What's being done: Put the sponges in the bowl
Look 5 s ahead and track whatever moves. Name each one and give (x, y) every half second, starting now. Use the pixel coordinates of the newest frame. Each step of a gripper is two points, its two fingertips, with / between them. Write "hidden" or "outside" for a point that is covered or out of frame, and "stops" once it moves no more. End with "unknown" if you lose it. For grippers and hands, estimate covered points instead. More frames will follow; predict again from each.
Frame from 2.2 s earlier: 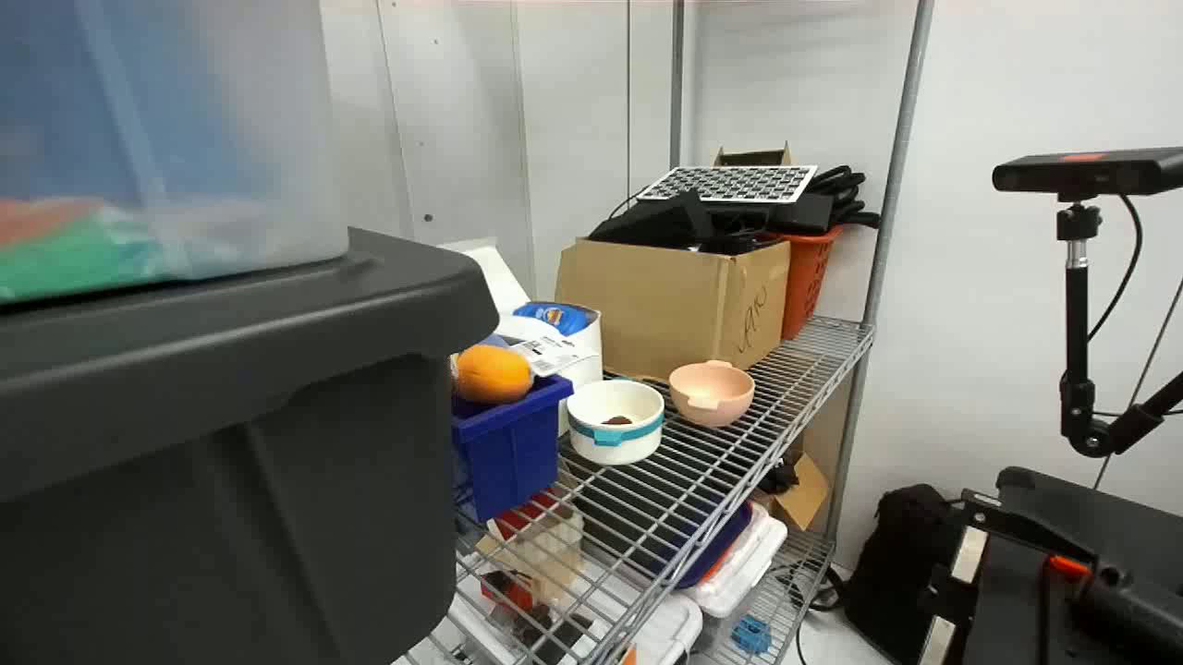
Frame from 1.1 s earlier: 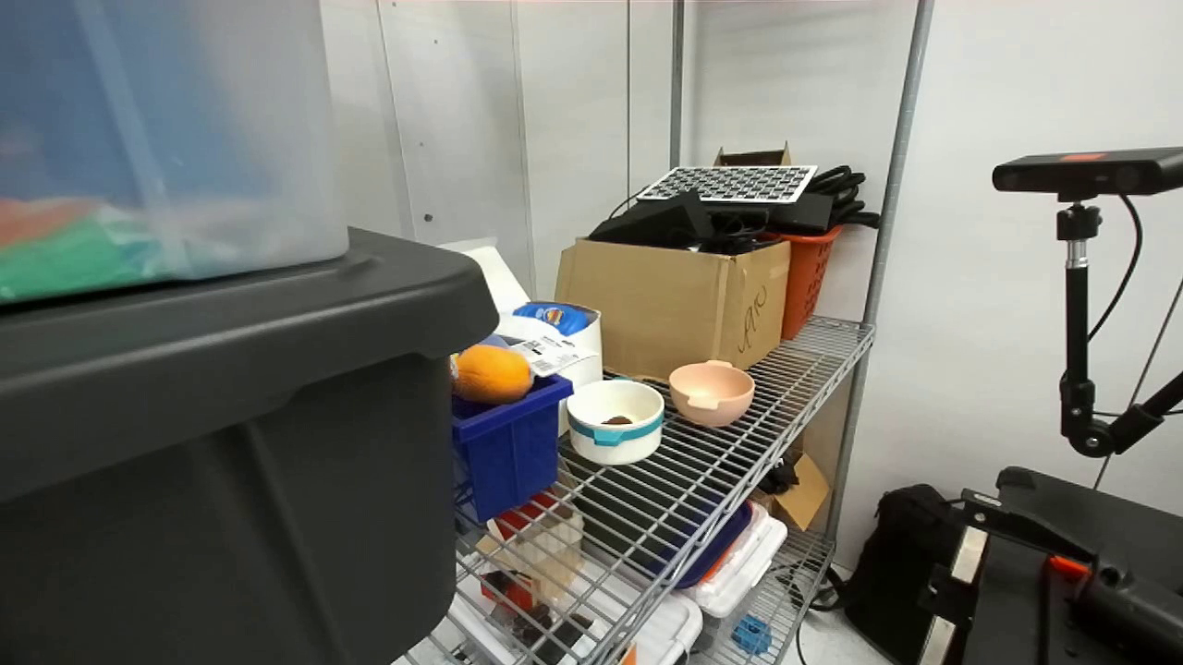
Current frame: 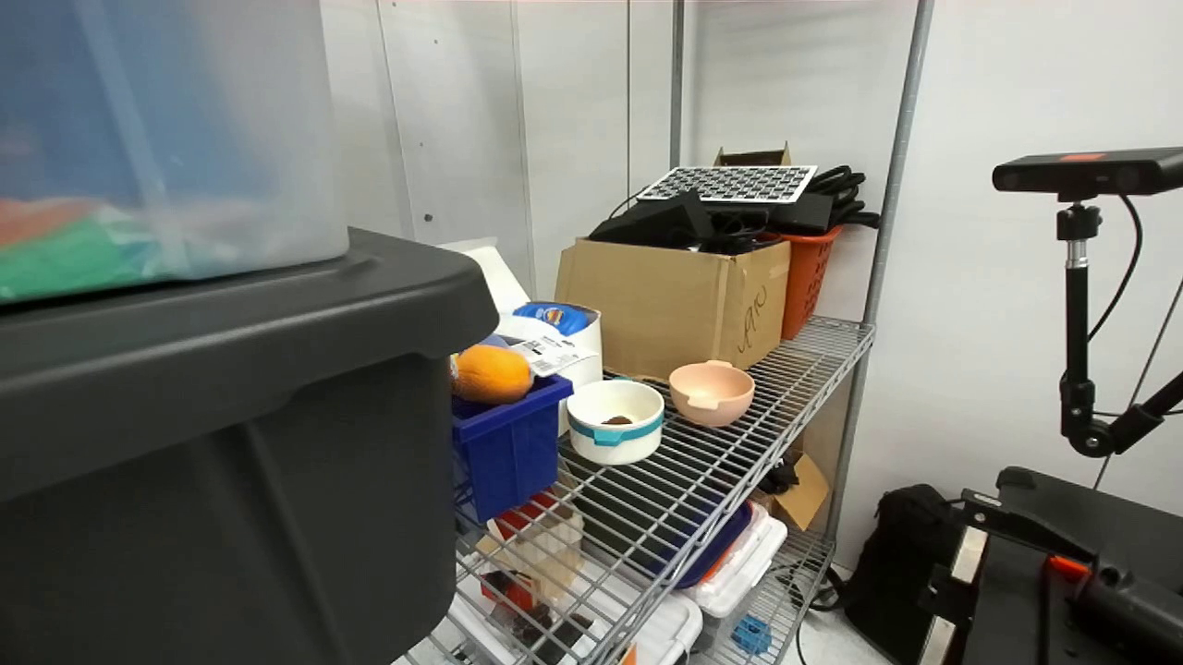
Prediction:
gripper: outside outside outside (1032, 49)/outside (937, 140)/(900, 118) (863, 192)/(814, 200) (810, 227)/(762, 251) (790, 252)/(742, 280) (777, 265)/(728, 296) (766, 301)/(719, 334) (748, 309)/(701, 342)

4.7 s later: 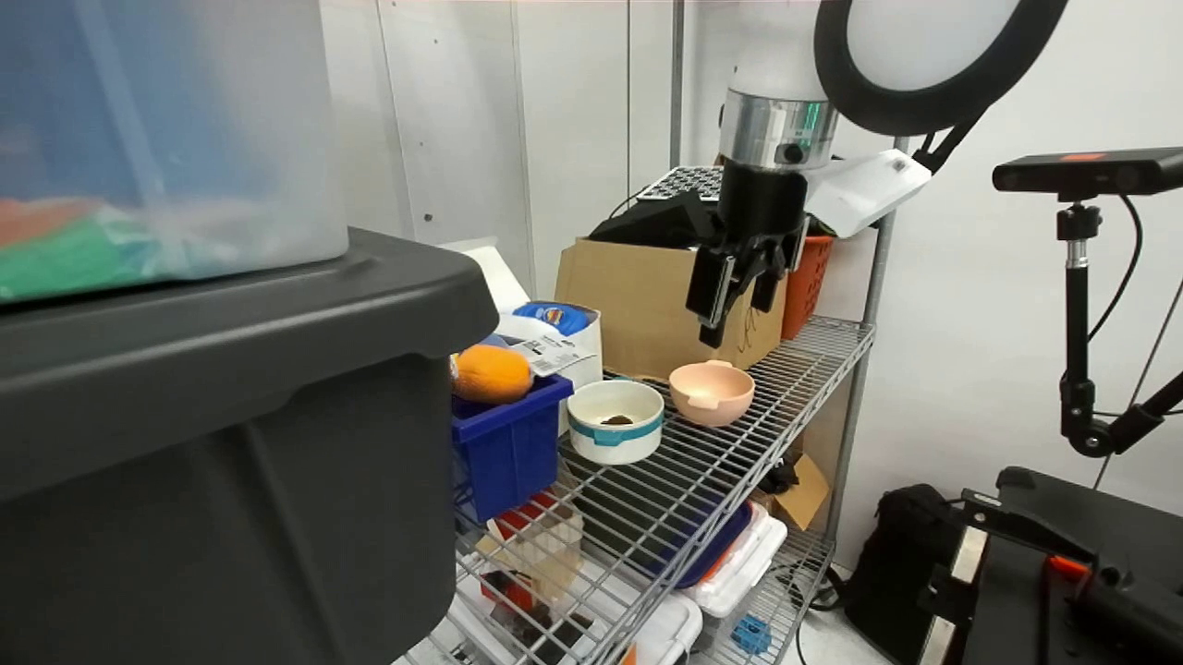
gripper: (757, 309)/(711, 342) (747, 310)/(699, 343) (755, 325)/(705, 356) (758, 323)/(709, 353) (758, 323)/(709, 353) (757, 327)/(708, 357) (727, 329)/(677, 361) (677, 333)/(625, 367) (652, 331)/(599, 363) (644, 324)/(590, 353) (637, 338)/(577, 362)

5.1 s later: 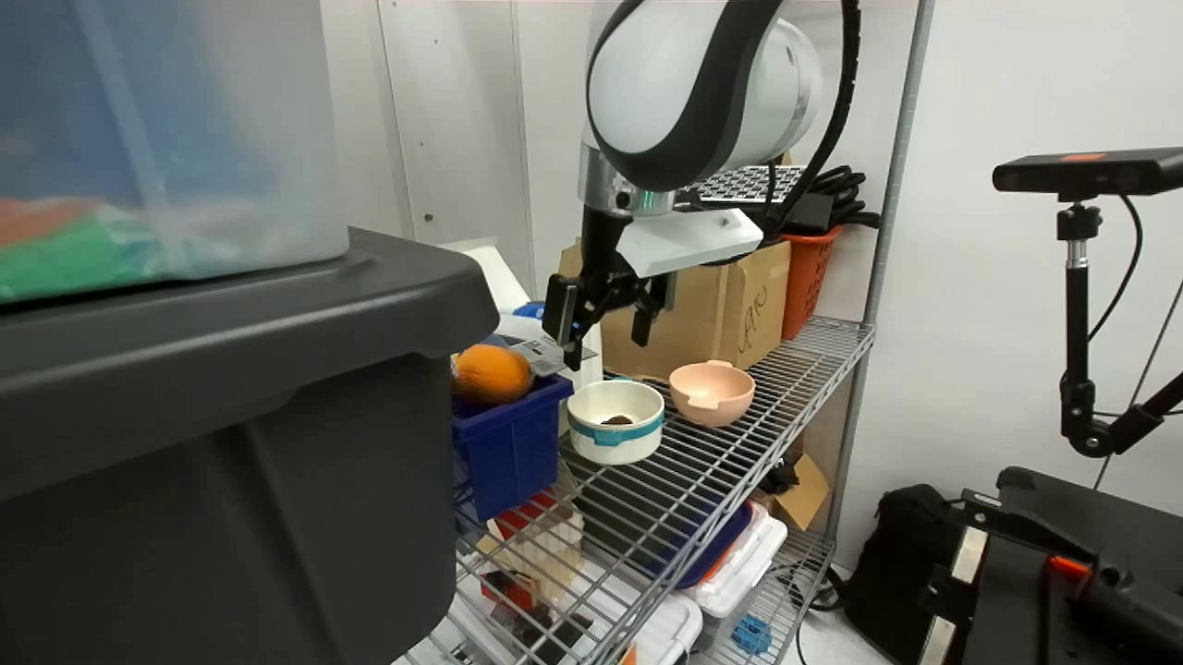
gripper: (636, 342)/(575, 364) (634, 352)/(569, 369) (634, 360)/(569, 377) (613, 351)/(546, 367) (611, 351)/(545, 366) (618, 339)/(553, 350) (619, 354)/(553, 366) (614, 358)/(548, 369) (593, 361)/(550, 369) (567, 359)/(562, 360) (559, 361)/(558, 362)

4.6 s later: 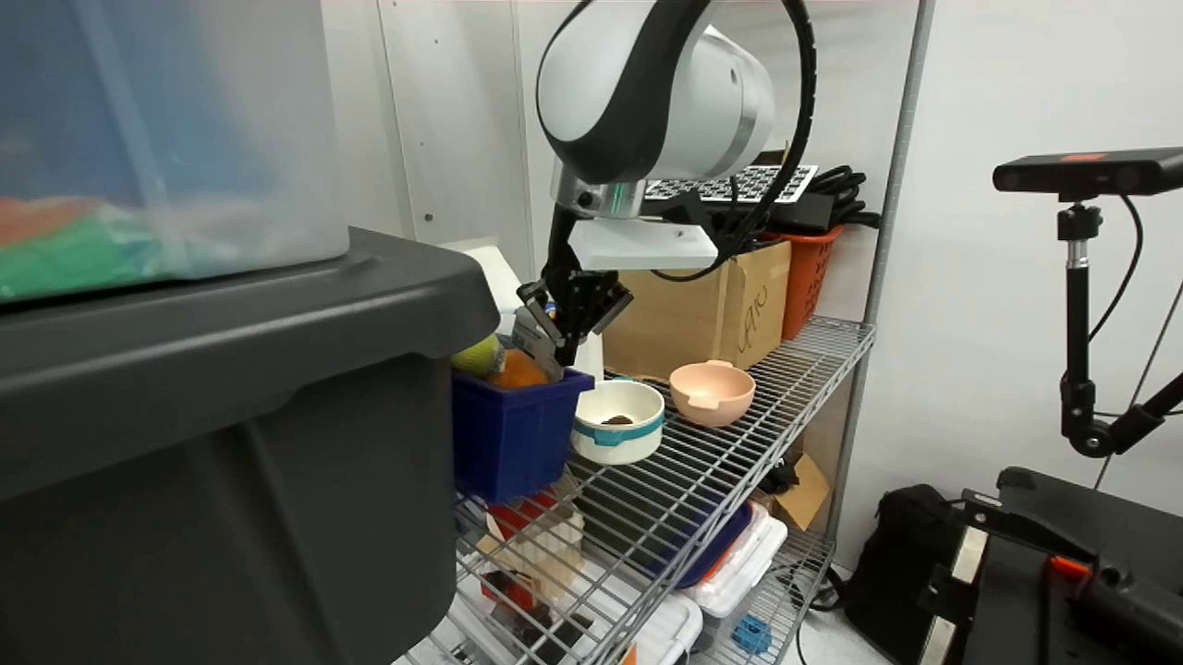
pack of colorful sponges with tag: (505, 358) (498, 361) (490, 358) (481, 318) (471, 277) (481, 244) (505, 225) (543, 212) (583, 205) (613, 232) (643, 259)
gripper: (564, 360)/(563, 361) (558, 361)/(557, 361) (540, 333)/(539, 333) (522, 277)/(521, 277) (505, 233)/(504, 232) (512, 190)/(510, 189) (545, 163)/(544, 163) (589, 127)/(588, 127) (634, 122)/(633, 121) (665, 154)/(664, 154) (694, 184)/(693, 183)

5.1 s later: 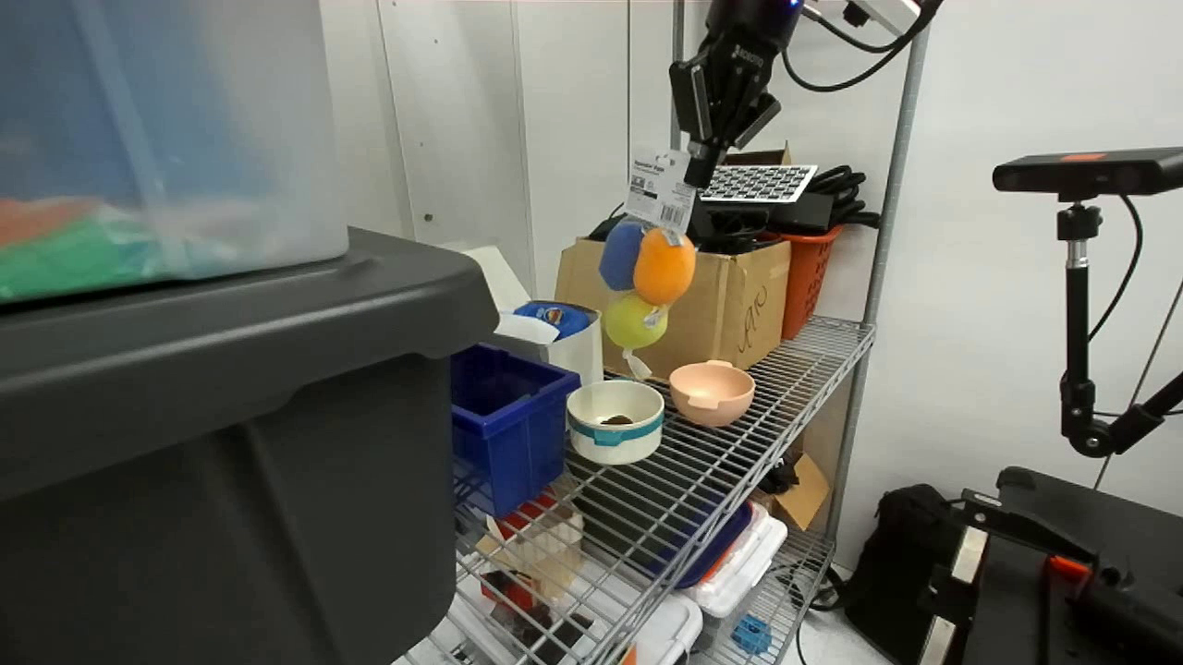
pack of colorful sponges with tag: (647, 262) (646, 283) (646, 303) (645, 322) (647, 336) (637, 343) (673, 376) stops
gripper: (697, 186)/(696, 186) (707, 211)/(706, 210) (692, 244)/(691, 244) (687, 257)/(686, 257) (687, 277)/(686, 277) (672, 284)/(670, 284) (689, 281)/(655, 285) (706, 265)/(643, 273) (712, 267)/(650, 277) (739, 245)/(675, 256) (813, 178)/(757, 184)

